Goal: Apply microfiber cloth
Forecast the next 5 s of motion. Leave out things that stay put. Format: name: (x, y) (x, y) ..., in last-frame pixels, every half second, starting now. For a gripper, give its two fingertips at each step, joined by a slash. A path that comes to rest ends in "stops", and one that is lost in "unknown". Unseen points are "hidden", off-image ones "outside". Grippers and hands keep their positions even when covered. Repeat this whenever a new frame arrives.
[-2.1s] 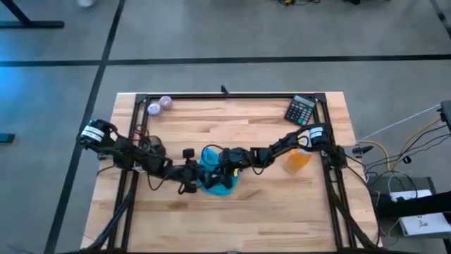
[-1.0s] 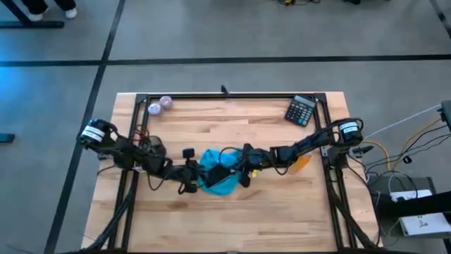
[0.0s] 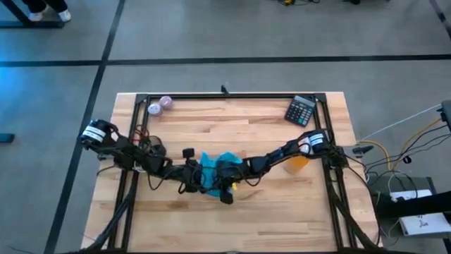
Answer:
teal microfiber cloth: (220, 173) (221, 172) (221, 169) (222, 166) (225, 160) stops
right gripper: (209, 185)/(210, 187) (216, 180)/(217, 182) (223, 167)/(225, 169) (231, 152)/(232, 154) (235, 137)/(237, 138) (232, 140)/(235, 143) (225, 159)/(232, 171) (218, 164)/(225, 178) (214, 167)/(219, 180) (214, 172)/(216, 178) (214, 175)/(215, 179)

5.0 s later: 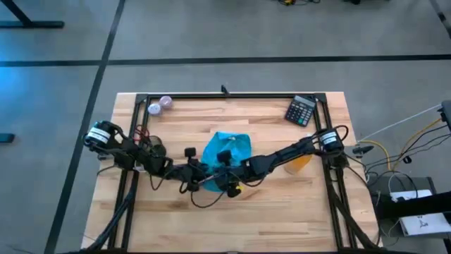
teal microfiber cloth: (225, 160) (225, 160) (225, 160) (225, 160) (222, 161) (218, 163) (213, 161) (215, 147) (225, 142) (229, 149) (201, 149)
smartphone with pink back: (212, 177) (222, 178) (231, 185) (241, 175) (249, 158) (247, 148) (235, 133) (225, 124) (225, 123) (228, 122) (231, 146)
left gripper: (208, 167)/(203, 184) (207, 167)/(202, 185) (208, 165)/(205, 180) (215, 158)/(215, 170) (222, 153)/(223, 165) (219, 159)/(218, 162) (211, 147)/(211, 149) (219, 126)/(220, 128) (226, 120)/(227, 122) (226, 134)/(227, 136) (199, 132)/(200, 134)
right gripper: (214, 175)/(215, 179) (223, 176)/(223, 180) (232, 183)/(232, 187) (242, 175)/(241, 178) (251, 158)/(249, 162) (251, 148)/(249, 151) (241, 136)/(240, 139) (233, 129)/(232, 131) (234, 127)/(234, 130) (237, 126)/(236, 129) (240, 146)/(240, 150)

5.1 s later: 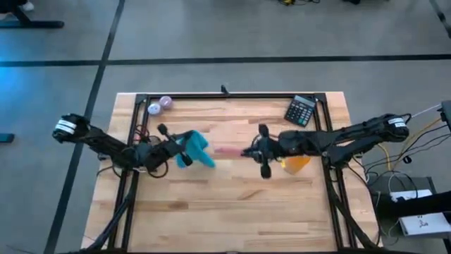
teal microfiber cloth: (194, 149) (199, 152) (194, 183) (163, 220) (151, 222) (149, 218) stops
smartphone with pink back: (231, 152) (230, 171) (229, 171) (223, 171) (223, 168) stops
left gripper: (192, 131)/(193, 133) (194, 139)/(195, 141) (185, 181)/(185, 183) (158, 207)/(156, 208) (142, 215)/(140, 216) (143, 213)/(135, 215) (148, 210)/(136, 213) (161, 209)/(151, 214) (173, 207)/(166, 214) (186, 194)/(181, 199) (198, 182)/(196, 185)
right gripper: (241, 152)/(241, 155) (238, 170)/(238, 173) (235, 171)/(235, 175) (227, 171)/(227, 174) (226, 169)/(225, 173) (227, 165)/(225, 175) (227, 162)/(225, 176) (228, 162)/(226, 177) (229, 162)/(228, 177) (249, 143)/(250, 156) (268, 123)/(272, 134)

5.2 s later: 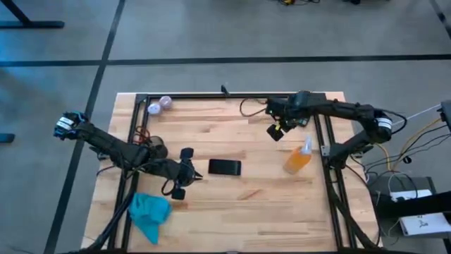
orange spray bottle: (299, 157) (302, 162) (306, 166) (309, 171) (312, 178) (313, 180) (313, 180) (313, 180) (313, 180) (313, 180) (315, 183)
left gripper: (203, 176)/(202, 179) (202, 176)/(201, 179) (201, 176)/(201, 179) (201, 177)/(200, 179) (201, 179)/(200, 182) (204, 174)/(204, 176) (201, 166)/(200, 168) (193, 158)/(193, 160) (188, 154)/(188, 156) stops
right gripper: (276, 115)/(280, 126) (276, 128)/(280, 135) (277, 140)/(279, 145) (276, 151)/(278, 154) (274, 153)/(275, 156) (266, 140)/(267, 143) (269, 141)/(269, 144) (267, 144)/(268, 146) (272, 145)/(272, 147) (280, 145)/(280, 147) (282, 153)/(282, 155)

